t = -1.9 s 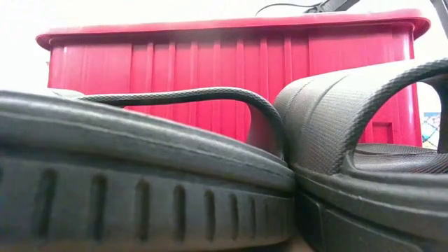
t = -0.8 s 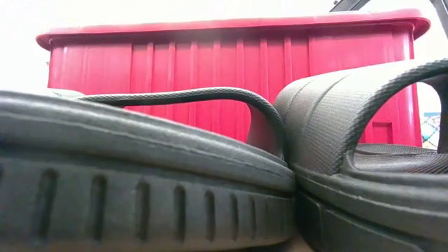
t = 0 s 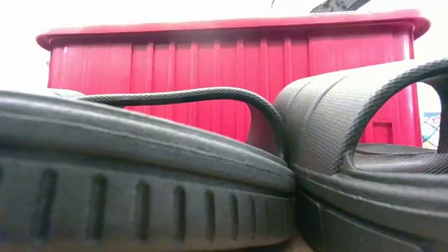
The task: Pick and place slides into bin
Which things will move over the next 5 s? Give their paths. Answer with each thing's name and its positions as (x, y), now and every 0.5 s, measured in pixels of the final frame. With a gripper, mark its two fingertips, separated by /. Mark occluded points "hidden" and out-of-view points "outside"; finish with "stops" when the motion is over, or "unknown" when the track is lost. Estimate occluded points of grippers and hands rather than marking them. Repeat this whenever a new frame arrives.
left gripper: outside outside (234, 59)/(259, 56) (234, 74)/(255, 70) (227, 80)/(249, 77) outside outside outside outside outside outside
right gripper: (290, 77)/(311, 77) (290, 49)/(311, 49) (305, 17)/(329, 17) (329, 17)/(343, 17) (323, 20)/(339, 20) (314, 32)/(331, 32) (304, 44)/(323, 44) (294, 56)/(315, 56) (290, 64)/(311, 64) (285, 71)/(307, 71) (278, 75)/(299, 75)

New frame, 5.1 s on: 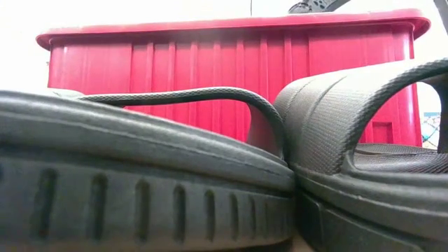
right gripper: (277, 76)/(298, 76) (273, 80)/(294, 80) (273, 82)/(294, 82) (273, 83)/(294, 83) (276, 78)/(297, 78) (283, 62)/(301, 61) (295, 19)/(302, 18) outside outside outside outside

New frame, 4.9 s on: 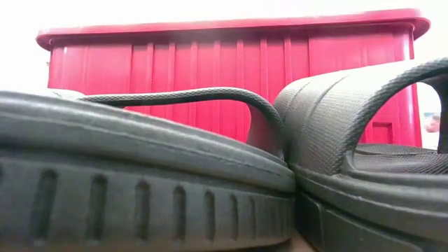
black slide sandal: (400, 157) (400, 157) (400, 157) (400, 157) (400, 157) (400, 157) (400, 157) (400, 157) (412, 157) (419, 153) (421, 90)
right gripper: outside outside outside (406, 97)/(442, 109) (390, 79)/(432, 85) (385, 76)/(428, 80) (389, 80)/(427, 92) (402, 94)/(438, 104) (409, 93)/(441, 103) (413, 91)/(444, 101) (417, 48)/(434, 53)

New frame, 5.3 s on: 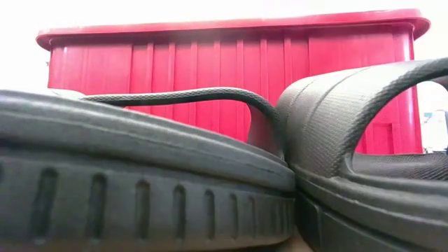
right gripper: outside outside outside (290, 21)/(305, 21) (255, 59)/(280, 59) (255, 80)/(280, 80) (315, 87)/(343, 87) (318, 94)/(346, 94) stops

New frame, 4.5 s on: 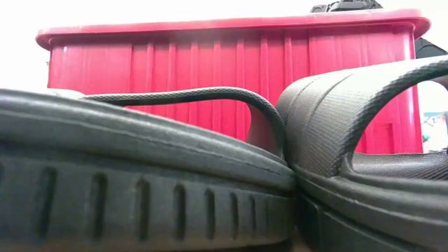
red plastic bin: (234, 99) (236, 99) (239, 97) (249, 91) (258, 91) (258, 91) (258, 91) (258, 91) (258, 91) (262, 93) (274, 98)
black slide sandal: (137, 169) (137, 169) (140, 167) (155, 155) stops
black slide sandal: (369, 167) (369, 167) (373, 162) (392, 145) stops
right gripper: (318, 94)/(346, 94) (318, 92)/(346, 92) (318, 90)/(346, 90) outside outside outside outside outside outside outside (301, 80)/(318, 80)

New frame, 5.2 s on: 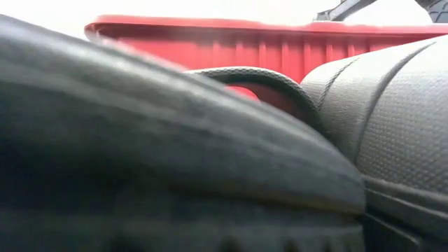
red plastic bin: (279, 99) (279, 99) (279, 99) (279, 99) (279, 99) (279, 99) (279, 99) (277, 99) (242, 102) (235, 102) (235, 102)
right gripper: (301, 80)/(318, 80) (298, 49)/(314, 49) (300, 28)/(311, 28) outside outside (376, 22)/(384, 21) (385, 63)/(406, 63) (402, 70)/(423, 70) (389, 67)/(410, 67) (374, 46)/(392, 46) outside

